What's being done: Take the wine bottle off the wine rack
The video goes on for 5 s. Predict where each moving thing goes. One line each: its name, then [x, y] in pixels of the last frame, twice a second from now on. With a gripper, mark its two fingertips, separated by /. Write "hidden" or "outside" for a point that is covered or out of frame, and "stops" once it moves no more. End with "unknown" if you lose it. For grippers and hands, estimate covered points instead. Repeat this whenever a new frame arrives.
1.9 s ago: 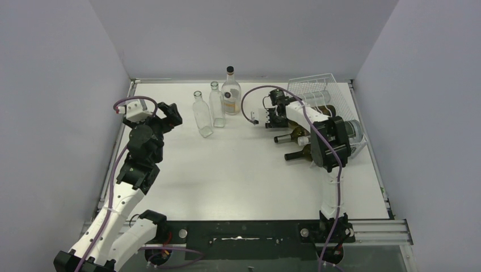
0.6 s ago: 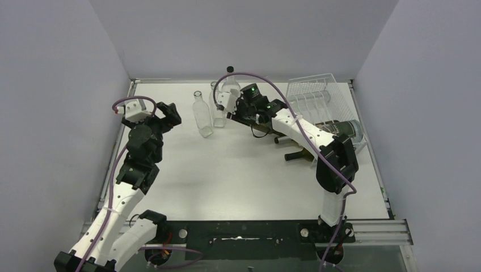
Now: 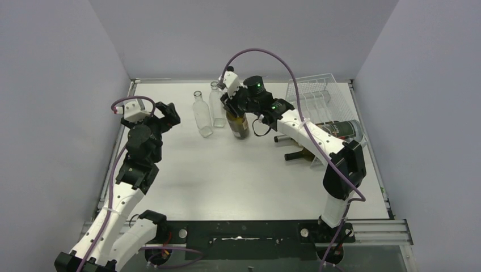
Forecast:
olive green wine bottle: [236, 119] [218, 122] stops
right gripper: [225, 107]/[232, 101] [212, 106]/[221, 102] [210, 104]/[219, 101] [206, 103]/[217, 107] [217, 98]/[228, 113] [237, 103]/[247, 124] [246, 110]/[260, 125] [256, 117]/[272, 127] [266, 117]/[283, 122] [269, 118]/[285, 119] [269, 117]/[284, 118]

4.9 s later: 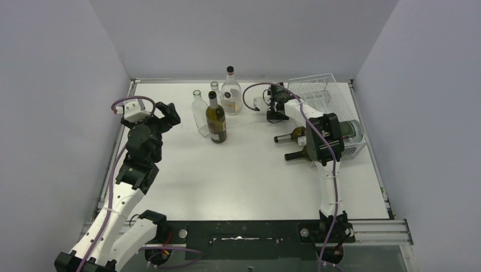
slim clear glass bottle: [307, 100] [305, 101] [302, 101] [299, 103] [288, 111] [277, 117] [268, 118] [255, 111] [241, 108] [236, 108] [235, 108]
right gripper: [269, 117]/[284, 118] [268, 117]/[280, 116] [267, 116]/[277, 114] [264, 116]/[271, 112] [254, 121]/[259, 116] [248, 117]/[253, 112] [246, 110]/[251, 105] [242, 99]/[249, 100] [234, 94]/[243, 99] [229, 94]/[240, 100] [227, 94]/[239, 102]

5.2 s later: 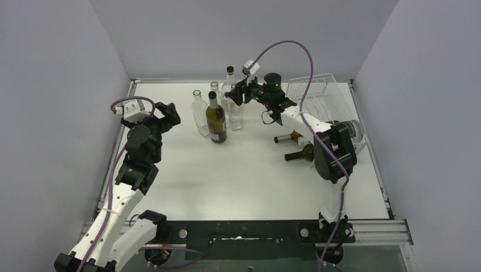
right gripper: [226, 95]/[239, 104] [227, 94]/[239, 107] [238, 96]/[250, 111] [253, 108]/[261, 131] [253, 115]/[266, 136] [256, 134]/[274, 145] [263, 138]/[284, 146] [264, 142]/[285, 147] [265, 141]/[285, 146] [266, 142]/[283, 146] [263, 140]/[276, 143]

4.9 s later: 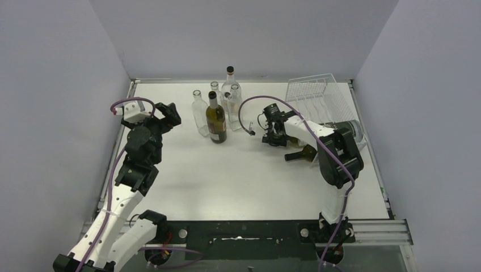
green wine bottle with brown label: [304, 135] [289, 135] [271, 138] [249, 136] [237, 129] [238, 126] stops
right gripper: [265, 141]/[278, 144] [253, 135]/[263, 138] [241, 136]/[249, 137] [233, 130]/[241, 129] [231, 117]/[241, 118] [236, 107]/[245, 111] [233, 105]/[242, 109] [232, 105]/[242, 112] [237, 113]/[251, 127] [258, 140]/[274, 155] [256, 166]/[281, 173]

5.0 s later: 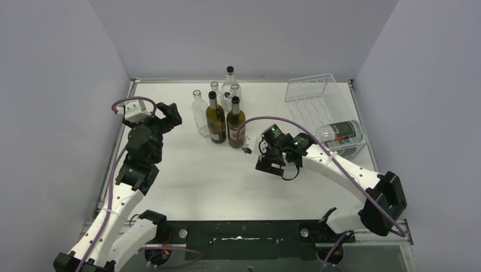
dark wine bottle with black neck: [318, 151] [318, 151] [318, 151] [318, 151] [316, 152] [308, 154] [293, 156] [275, 157] [253, 160] [239, 156] [229, 151]
right gripper: [256, 168]/[282, 174] [263, 170]/[287, 174] [268, 171]/[291, 174] [270, 170]/[291, 171] [269, 166]/[288, 168] [261, 166]/[278, 167] [245, 169]/[258, 168] [226, 170]/[236, 168] [211, 172]/[217, 166] [206, 160]/[212, 154] [205, 147]/[212, 141]

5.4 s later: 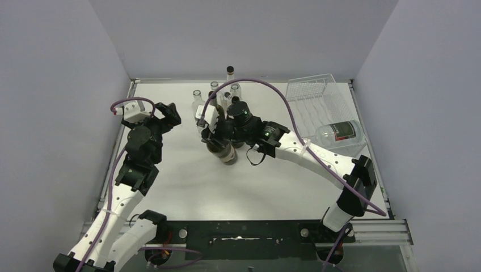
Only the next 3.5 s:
dark wine bottle with black neck: [221, 147] [226, 144] [229, 143] stops
left gripper: [174, 104]/[180, 122] [174, 104]/[180, 122] [174, 104]/[180, 122] [174, 104]/[180, 122] [174, 104]/[180, 122] [174, 104]/[180, 122] [173, 103]/[179, 121] [166, 87]/[173, 110]
right gripper: [204, 137]/[212, 131] [215, 130]/[224, 126] [219, 128]/[230, 127] [217, 130]/[232, 133] [215, 132]/[233, 139] [223, 120]/[235, 135] [301, 71]/[294, 99] [323, 98]/[318, 121]

